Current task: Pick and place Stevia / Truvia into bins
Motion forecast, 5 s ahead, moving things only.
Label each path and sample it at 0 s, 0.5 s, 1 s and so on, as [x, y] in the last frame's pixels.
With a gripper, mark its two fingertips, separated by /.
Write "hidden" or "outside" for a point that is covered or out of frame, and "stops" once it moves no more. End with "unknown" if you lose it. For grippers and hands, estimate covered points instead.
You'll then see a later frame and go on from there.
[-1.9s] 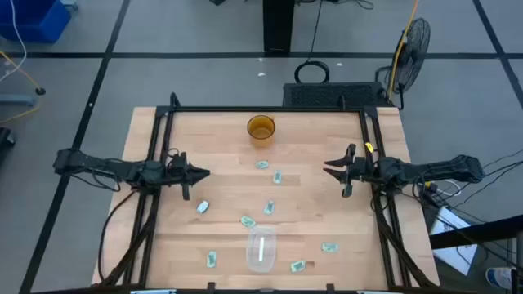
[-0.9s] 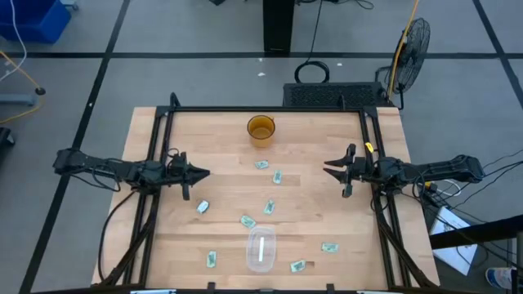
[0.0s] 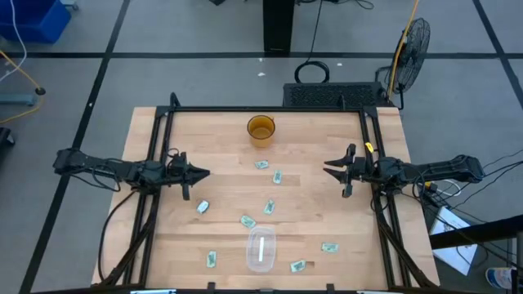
white and green sweetener packet: [203, 207] [203, 207] [203, 207] [203, 207] [203, 207] [203, 207] [203, 207] [216, 213] [234, 222] [251, 230] hidden
robot's left gripper: [210, 172]/[210, 174] [210, 172]/[210, 174] [210, 170]/[210, 171] [210, 171]/[210, 172] [212, 172]/[212, 174] [200, 197]/[200, 199] [200, 199]/[201, 202] [202, 198]/[203, 203] [218, 203]/[218, 203] [255, 226]/[255, 226] [264, 236]/[263, 238]

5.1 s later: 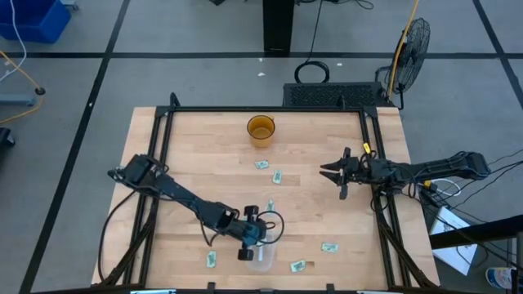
robot's left gripper: [263, 236]/[263, 238] [263, 231]/[262, 234] [257, 200]/[257, 203] [257, 195]/[257, 197] [256, 195]/[257, 198] [257, 195]/[257, 198] [256, 195]/[256, 197] [236, 180]/[237, 183] [227, 173]/[227, 176] [226, 171]/[227, 174] [219, 180]/[220, 183]
robot's right gripper: [320, 172]/[320, 167] [319, 175]/[320, 171] [319, 191]/[317, 185] [304, 231]/[302, 225] [325, 253]/[324, 247] [325, 250]/[323, 242] [323, 247]/[322, 244] [297, 238]/[297, 237] [263, 233]/[263, 233] [256, 242]/[256, 241] [257, 245]/[255, 240]

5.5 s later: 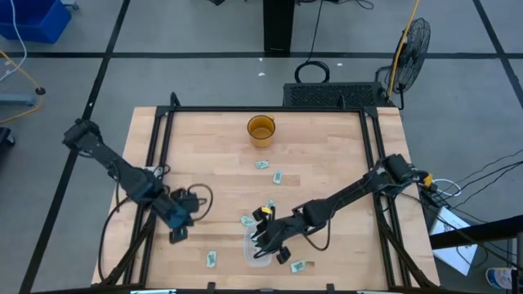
green sweetener packet: [211, 259] [211, 259] [211, 259] [211, 259] [211, 259] [211, 259] [212, 260] [214, 258] [225, 251] [248, 239] hidden
robot's left gripper: [194, 224]/[194, 226] [202, 247]/[202, 249] [214, 253]/[213, 255] [213, 253]/[211, 255] [215, 242]/[214, 245] [214, 247]/[213, 250] [212, 248]/[208, 256] [213, 251]/[213, 253] [224, 251]/[224, 252] [248, 238]/[248, 239] [254, 247]/[253, 249]
robot's right gripper: [254, 245]/[251, 238] [253, 238]/[250, 231] [254, 234]/[250, 228] [254, 234]/[251, 228] [254, 234]/[251, 228] [254, 234]/[251, 228] [254, 234]/[251, 228] [254, 234]/[251, 228] [270, 241]/[267, 234] [289, 255]/[286, 248] [292, 260]/[289, 253]

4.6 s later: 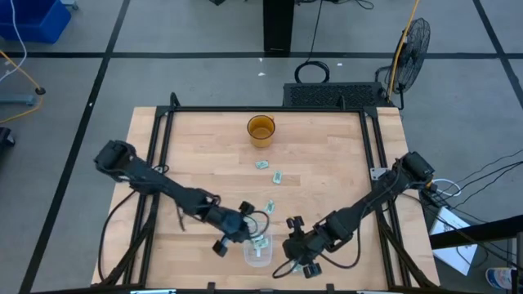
green sweetener packet: [297, 266] [297, 266] [297, 267] [296, 267] [295, 268] [294, 268] [292, 267] [288, 265] [267, 243] [255, 257] [256, 255]
robot's left gripper: [250, 239]/[250, 239] [255, 247]/[253, 249] [264, 227]/[262, 231] [264, 219]/[263, 225] [263, 218]/[261, 223] [261, 218]/[259, 223] [261, 218]/[259, 223] [261, 218]/[259, 223] [246, 194]/[245, 200] [241, 178]/[242, 183] [241, 181]/[241, 186]
robot's right gripper: [290, 257]/[288, 250] [292, 260]/[290, 252] [296, 262]/[294, 255] [305, 264]/[302, 254] [302, 269]/[300, 260] [299, 272]/[296, 264] [299, 268]/[296, 262] [294, 263]/[294, 263] [272, 239]/[272, 239] [260, 253]/[260, 253] [262, 251]/[261, 248]

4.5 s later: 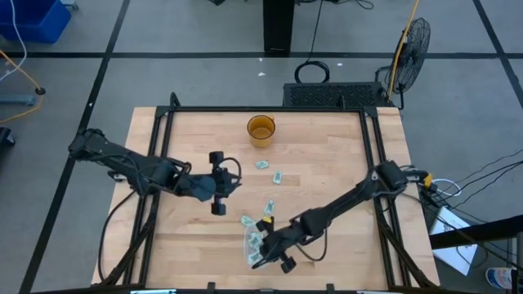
robot's left gripper: [241, 178]/[242, 183] [241, 181]/[241, 186] [239, 175]/[240, 181] [246, 171]/[246, 176] [255, 168]/[254, 172] [257, 165]/[257, 169] [258, 164]/[257, 168] [258, 165]/[257, 169] [257, 164]/[257, 165] [261, 172]/[261, 173] [254, 163]/[253, 167]
robot's right gripper: [260, 253]/[260, 253] [262, 251]/[261, 248] [267, 227]/[266, 223] [286, 197]/[286, 194] [288, 178]/[288, 175] stops

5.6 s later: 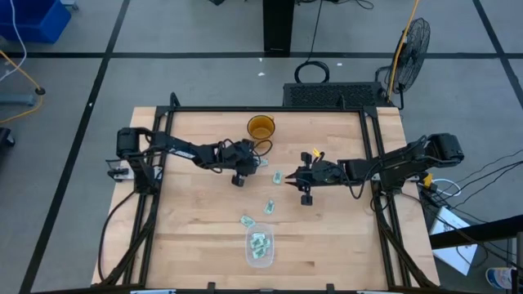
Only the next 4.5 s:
green sweetener packet: [261, 162] [263, 162] [260, 163] [257, 225] [263, 243] hidden hidden hidden [262, 234] [262, 234]
robot's left gripper: [258, 160]/[256, 166] [259, 161]/[258, 166] [259, 164]/[259, 164] [255, 225]/[255, 225] [260, 250]/[260, 250] [264, 237]/[263, 238] [261, 234]/[260, 237] [265, 228]/[260, 238] [254, 207]/[250, 217] [251, 202]/[247, 212]
robot's right gripper: [285, 181]/[285, 177] [285, 181]/[285, 177] [285, 181]/[285, 177] [284, 181]/[284, 177] [283, 184]/[283, 181] [284, 187]/[284, 184] [284, 187]/[284, 184] [281, 182]/[281, 178] [278, 174]/[280, 166] [277, 175]/[278, 169]

